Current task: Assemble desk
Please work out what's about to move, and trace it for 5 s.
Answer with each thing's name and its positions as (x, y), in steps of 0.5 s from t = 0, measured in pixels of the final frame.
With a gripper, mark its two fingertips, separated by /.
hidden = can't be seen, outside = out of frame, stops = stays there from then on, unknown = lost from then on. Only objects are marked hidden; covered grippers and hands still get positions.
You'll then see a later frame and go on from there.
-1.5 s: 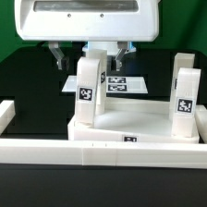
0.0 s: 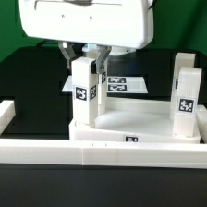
white desk leg: (85, 92) (88, 93) (91, 94) (93, 95) (93, 95) (93, 95) (94, 95) (94, 95) (93, 95) stops
white desk leg: (187, 103) (189, 102) (192, 102) (194, 102) (194, 102) (194, 102) (194, 102) (195, 102) (196, 101) stops
white desk top: (136, 124) (137, 124) (139, 124) (140, 125) (140, 125) (140, 125) (141, 125) (141, 125) (142, 124) stops
gripper: (77, 69)/(93, 71) (79, 69)/(90, 73) (84, 70)/(88, 75) (78, 70)/(96, 78) (72, 72)/(104, 77) (74, 75)/(115, 78) (74, 77)/(117, 77) (84, 77)/(104, 77) (84, 77)/(103, 77) (82, 77)/(99, 78) (85, 76)/(96, 79)

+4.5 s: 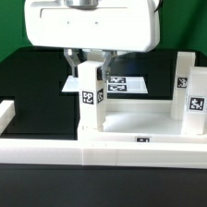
white desk leg: (92, 95) (93, 96) (95, 96) (96, 97) (96, 97) (96, 97) (96, 97) stops
gripper: (82, 77)/(99, 78) (85, 76)/(96, 79) (84, 75)/(96, 81) (78, 75)/(108, 81) (79, 76)/(119, 80) (75, 78)/(118, 78) (73, 79)/(113, 76) (84, 79)/(102, 77) (84, 78)/(103, 78) (85, 78)/(102, 80) (89, 77)/(99, 81)

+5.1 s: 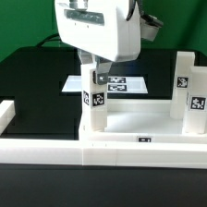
gripper: (90, 77)/(98, 82) (90, 77)/(99, 83) (84, 76)/(109, 85) (81, 77)/(118, 83) (78, 79)/(120, 81) (76, 81)/(118, 80) (86, 80)/(106, 80) (86, 80)/(104, 80) (86, 80)/(102, 82) (88, 80)/(99, 83) (90, 79)/(98, 84)

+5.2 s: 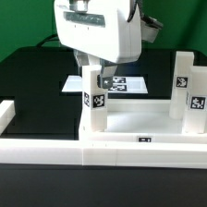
gripper: (88, 78)/(100, 84) (81, 79)/(115, 85) (76, 80)/(117, 83) (73, 82)/(116, 81) (83, 82)/(103, 81) (83, 82)/(102, 81) (84, 81)/(102, 82) (87, 80)/(100, 83) (87, 79)/(100, 84) (78, 78)/(111, 84) (75, 80)/(117, 82)

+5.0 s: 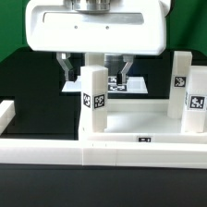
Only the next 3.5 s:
white desk leg: (94, 99) (94, 99) (94, 99) (94, 99) (93, 99) (88, 99) (86, 98) (86, 98)
white desk leg: (197, 100) (197, 100) (197, 100) (197, 100) (195, 103) (193, 105) (190, 105) (190, 105)
white desk leg: (180, 84) (180, 84) (180, 84) (180, 84) (183, 88) stops
white desk top: (142, 124) (142, 124) (142, 124) (142, 124) (141, 126) (140, 127) (137, 126) (137, 126)
gripper: (75, 80)/(117, 82) (74, 82)/(116, 81) (72, 83)/(111, 80) (79, 83)/(103, 80) (82, 82)/(100, 81) (80, 81)/(98, 82) (77, 79)/(94, 82) (74, 74)/(106, 79)

